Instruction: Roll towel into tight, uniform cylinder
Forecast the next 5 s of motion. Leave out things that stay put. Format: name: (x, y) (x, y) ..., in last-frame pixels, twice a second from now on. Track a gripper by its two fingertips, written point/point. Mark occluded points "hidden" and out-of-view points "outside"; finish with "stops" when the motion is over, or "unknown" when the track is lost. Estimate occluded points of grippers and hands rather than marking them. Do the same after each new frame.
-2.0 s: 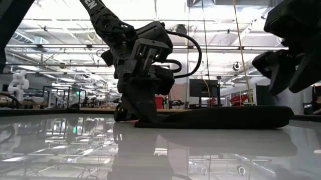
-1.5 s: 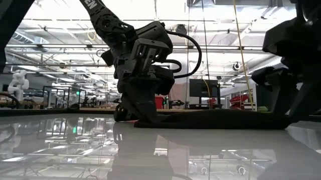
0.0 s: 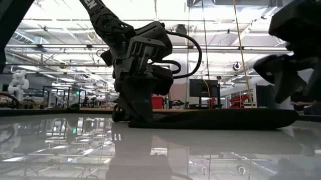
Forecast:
black towel: (218, 120) (215, 121) (214, 122) (221, 113) (221, 118) (221, 117) (220, 116) (220, 116) (224, 117) (225, 119) (223, 120)
robot's left gripper: (145, 131)/(145, 130) (145, 131)/(146, 130) (144, 129)/(145, 128) (147, 94)/(147, 91) (141, 99)/(136, 85) (166, 82)/(160, 79) (168, 108)/(162, 109) (165, 127)/(161, 131) (164, 129)/(164, 129) (169, 121)/(169, 120) (169, 114)/(169, 114)
robot's right gripper: (305, 98)/(279, 101) (295, 121)/(274, 120) (289, 127)/(288, 127) (313, 117)/(313, 117) (302, 110)/(302, 110) (289, 104)/(289, 104) (276, 101)/(276, 101) (278, 95)/(278, 96) (295, 56)/(280, 80) outside/(295, 81) (307, 117)/(276, 112)

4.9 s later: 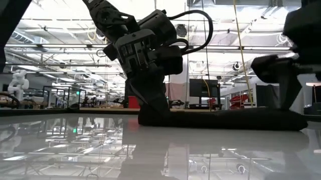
black towel: (223, 120) (220, 120) (221, 115) (223, 109) (226, 105) (231, 107) (236, 109) (241, 112) (245, 116) (244, 119) (242, 121)
robot's left gripper: (169, 115)/(169, 115) (169, 113)/(169, 113) (168, 110)/(168, 110) (163, 99)/(163, 97) (163, 87)/(163, 85) (188, 75)/(182, 53) (175, 97)/(166, 94) (172, 119)/(165, 119) (178, 126)/(169, 122) (176, 127)/(166, 121) (174, 129)/(164, 123)
robot's right gripper: (319, 111)/(284, 108) (303, 133)/(275, 127) (280, 132)/(278, 132) (304, 114)/(304, 114) (312, 103)/(312, 104) (312, 100)/(312, 101) (312, 103)/(312, 103) (314, 102)/(314, 104) outside outside outside

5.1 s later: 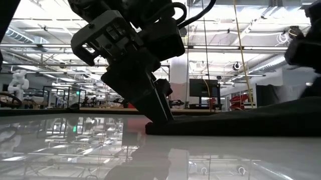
robot's left gripper: (173, 129)/(163, 124) (175, 123)/(166, 117) (178, 116)/(169, 109) (179, 114)/(172, 107) (206, 82)/(204, 73) (211, 94)/(212, 87) (211, 105)/(212, 99) (205, 120)/(206, 115) (201, 125)/(202, 121) (197, 128)/(198, 125) (207, 96)/(206, 91)
robot's right gripper: outside (281, 97)/(276, 104) (273, 120)/(269, 123) (255, 121)/(253, 124) (251, 67)/(239, 79) (309, 56)/(281, 70) outside/(296, 90) outside/(301, 122) (315, 132)/(309, 132) outside outside

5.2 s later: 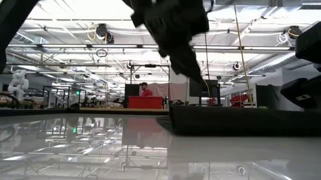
black towel: (245, 122) (245, 122) (246, 122) (246, 119) (246, 114) (246, 109) (247, 112) (248, 116) (244, 118) stops
robot's left gripper: (202, 79)/(199, 71) (202, 59)/(185, 39) (202, 103)/(194, 97) (194, 133)/(193, 137) (196, 122)/(196, 121) (195, 95)/(195, 94) (194, 98)/(194, 97) (199, 104)/(199, 103) (178, 120)/(179, 119) (174, 118)/(175, 117) (176, 115)/(176, 114)

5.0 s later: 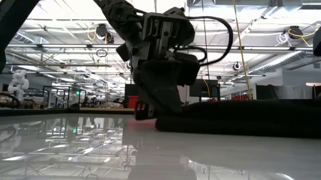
black towel: (243, 118) (245, 112) (245, 112) (243, 113) (246, 116) (249, 118) (250, 120) (249, 120) (246, 119) (241, 117) (241, 107)
robot's left gripper: (176, 115)/(176, 114) (169, 114)/(171, 97) (175, 73)/(172, 61) (190, 77)/(179, 65) (189, 110)/(183, 109) (186, 140)/(182, 144) (183, 142)/(183, 143) (185, 135)/(185, 135) (183, 125)/(182, 124) (178, 106)/(178, 105) (181, 82)/(181, 80)
robot's right gripper: outside outside outside outside outside outside outside outside outside outside/(316, 124) outside

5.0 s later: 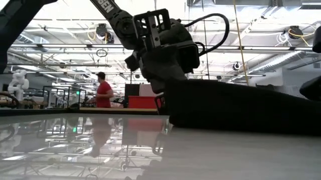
black towel: (241, 107) (246, 100) (250, 106) (254, 111) (255, 115) (255, 115) (252, 121) (252, 123) stops
robot's left gripper: (181, 82)/(181, 80) (180, 78)/(180, 76) (210, 97)/(211, 95) (212, 109)/(212, 108) (199, 126)/(200, 125) (199, 128)/(200, 126) (196, 130)/(196, 129) (196, 109)/(196, 93) (195, 109)/(184, 101) (207, 114)/(198, 112) (202, 135)/(202, 136)

